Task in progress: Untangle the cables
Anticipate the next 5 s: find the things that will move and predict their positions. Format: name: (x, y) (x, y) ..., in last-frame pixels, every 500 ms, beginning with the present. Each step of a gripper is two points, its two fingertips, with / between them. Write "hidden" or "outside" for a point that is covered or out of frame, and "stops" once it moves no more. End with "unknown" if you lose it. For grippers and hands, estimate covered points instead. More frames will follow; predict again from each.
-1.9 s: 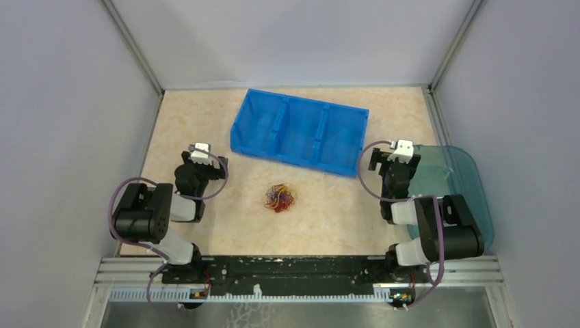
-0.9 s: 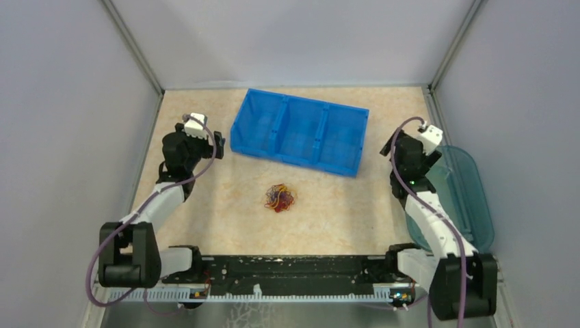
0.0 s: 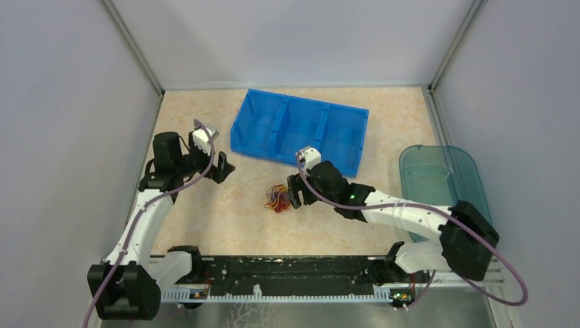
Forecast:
multicoloured cable tangle: (280, 198) (278, 199) (275, 201) (272, 202) (267, 202) (262, 203) (258, 205) (261, 209) (255, 202) (257, 193) (256, 191)
dark purple cable: (279, 196) (278, 198) (275, 199) (272, 200) (267, 201) (261, 201) (258, 203) (260, 206) (255, 199) (256, 189) (255, 187)
yellow cable: (278, 198) (276, 200) (273, 201) (270, 202) (266, 201) (262, 201) (258, 202) (261, 206) (255, 199) (256, 191) (254, 189)
robot's left gripper: (215, 153)/(234, 166) (225, 162)/(240, 178) (227, 165)/(241, 182) (231, 170)/(242, 190) (245, 177)/(251, 199) (251, 175)/(256, 190) (254, 179)/(255, 192) (253, 189)/(253, 191) (252, 180)/(252, 180) (252, 170)/(252, 170) (252, 167)/(252, 167)
robot's right gripper: (286, 195)/(302, 185) (272, 197)/(281, 190) (275, 197)/(275, 196) (269, 190)/(269, 190) (255, 178)/(255, 178) (251, 177)/(251, 177) (249, 178)/(249, 178) (249, 180)/(249, 180) (251, 182)/(260, 168) (261, 176)/(275, 161) (255, 180)/(269, 165)

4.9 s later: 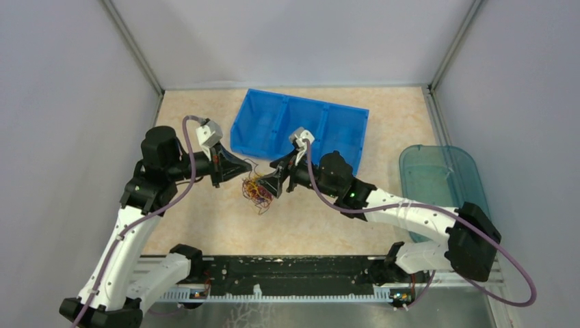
multicoloured cable tangle: (256, 191) (255, 192) (254, 195) (267, 202) (264, 200) (263, 200) (265, 202) (267, 204) stops
dark purple cable: (256, 187) (254, 187) (253, 189) (258, 185) (254, 177) (220, 150) (177, 117) (134, 101) (115, 126) (150, 134) (221, 127)
yellow cable: (255, 188) (251, 190) (250, 194) (268, 204) (264, 205) (261, 204) (261, 204) (262, 205) (264, 207) stops
robot's left gripper: (252, 167)/(252, 167) (252, 168)/(252, 168) (253, 170)/(253, 170) (248, 152)/(248, 152) (240, 133)/(240, 133) (226, 107)/(226, 107) (174, 60)/(174, 60) outside outside (97, 22)/(97, 22) (192, 59)/(192, 59)
robot's right gripper: (256, 179)/(269, 164) (250, 169)/(265, 157) (237, 173)/(252, 161) (248, 186)/(262, 177) (254, 191)/(266, 184) (255, 195)/(266, 189) (259, 197)/(263, 195) (266, 204)/(271, 201) (271, 202)/(275, 200) (265, 192)/(284, 184) (241, 179)/(255, 160)

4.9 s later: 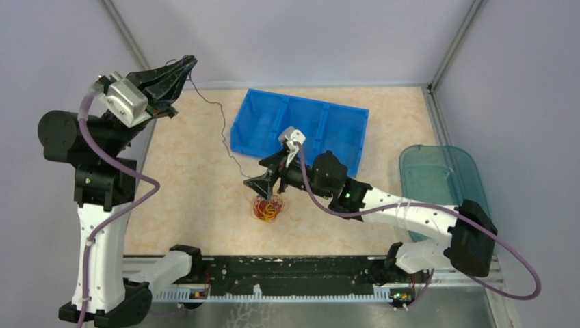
dark purple cable: (222, 127) (217, 126) (215, 127) (223, 131) (243, 161) (263, 189) (264, 191) (258, 187) (256, 180) (253, 182) (249, 185)
robot's left gripper: (194, 57)/(194, 57) (188, 65)/(188, 65) (190, 68)/(190, 68) (188, 69)/(188, 69) (219, 127)/(224, 135) (236, 160)/(241, 174) (240, 166)/(243, 174) (241, 162)/(241, 162) stops
robot's right gripper: (245, 180)/(259, 161) (224, 187)/(232, 171) (222, 190)/(228, 176) (227, 171)/(227, 171) (240, 154)/(240, 154) (241, 157)/(241, 156) (237, 164)/(237, 163) (235, 180)/(237, 168) (281, 166)/(282, 148) (255, 175)/(260, 163) (233, 190)/(235, 176)

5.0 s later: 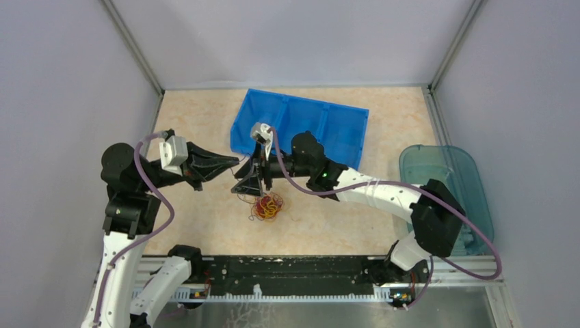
dark purple cable: (248, 186) (244, 179) (236, 145) (225, 85) (232, 93) (252, 82) (258, 106) (262, 125) stops
robot's left gripper: (239, 160)/(239, 160) (232, 150)/(232, 150) (209, 101)/(209, 101) (188, 31)/(188, 31) (215, 41)/(215, 41) (232, 53)/(232, 53) (241, 67)/(241, 67) (231, 67)/(250, 85) (232, 97)/(248, 119) (240, 182)/(244, 204) (244, 211)/(240, 230)
robot's right gripper: (231, 189)/(234, 177) (232, 186)/(234, 182) (241, 196)/(253, 185) (260, 182)/(276, 174) (281, 162)/(299, 156) (294, 158)/(313, 153) (294, 159)/(314, 154) (294, 161)/(313, 156) (282, 171)/(299, 163) (264, 201)/(277, 192) (263, 198)/(277, 192)

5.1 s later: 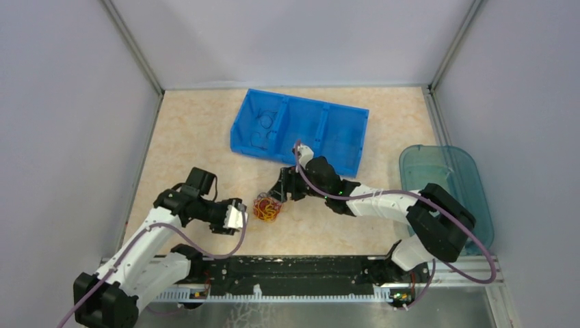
yellow cable: (259, 214) (259, 214) (264, 204) (268, 193) (271, 183) (267, 163) (258, 138) (233, 93) (244, 92) (255, 104) (283, 109)
robot's left gripper: (244, 215)/(240, 231) (247, 213)/(247, 214) (249, 192)/(249, 192) (256, 167)/(256, 167) (257, 148)/(257, 148) (255, 128)/(255, 128) (243, 99)/(243, 99) (218, 53)/(218, 53) (195, 30)/(195, 30) (239, 50)/(239, 50) (268, 58)/(268, 58)
robot's right gripper: (268, 193)/(282, 188) (271, 186)/(284, 182) (272, 183)/(287, 176) (277, 185)/(289, 168) (262, 174)/(272, 154) (249, 178)/(258, 165) (249, 179)/(257, 169) (257, 193)/(265, 185) (260, 190)/(273, 179) (280, 164)/(297, 154) (310, 164)/(329, 161)

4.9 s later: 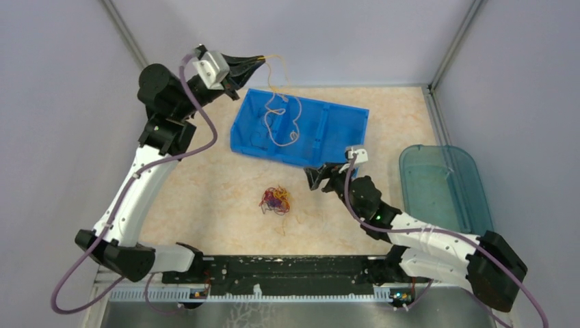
multicoloured cable tangle: (275, 200) (275, 200) (275, 200) (275, 200) (275, 200) (275, 200) (274, 199) (270, 194) stops
yellow cable: (282, 110) (295, 105) (298, 126) (303, 133) stops
robot's left gripper: (264, 58)/(264, 58) (288, 71)/(288, 71) (297, 85)/(302, 96) (281, 84)/(292, 110) (259, 124)/(269, 152) (253, 127)/(263, 157) (253, 139)/(262, 168) (257, 160)/(263, 191) (260, 161)/(266, 186) (262, 151)/(270, 175) (269, 158)/(272, 176)
robot's right gripper: (306, 166)/(325, 162) (329, 157)/(346, 159) (330, 157)/(347, 159) (311, 161)/(329, 159) (303, 202)/(318, 199) (296, 210)/(307, 206) (299, 210)/(299, 210) (267, 165)/(267, 165) (255, 160)/(255, 160) stops

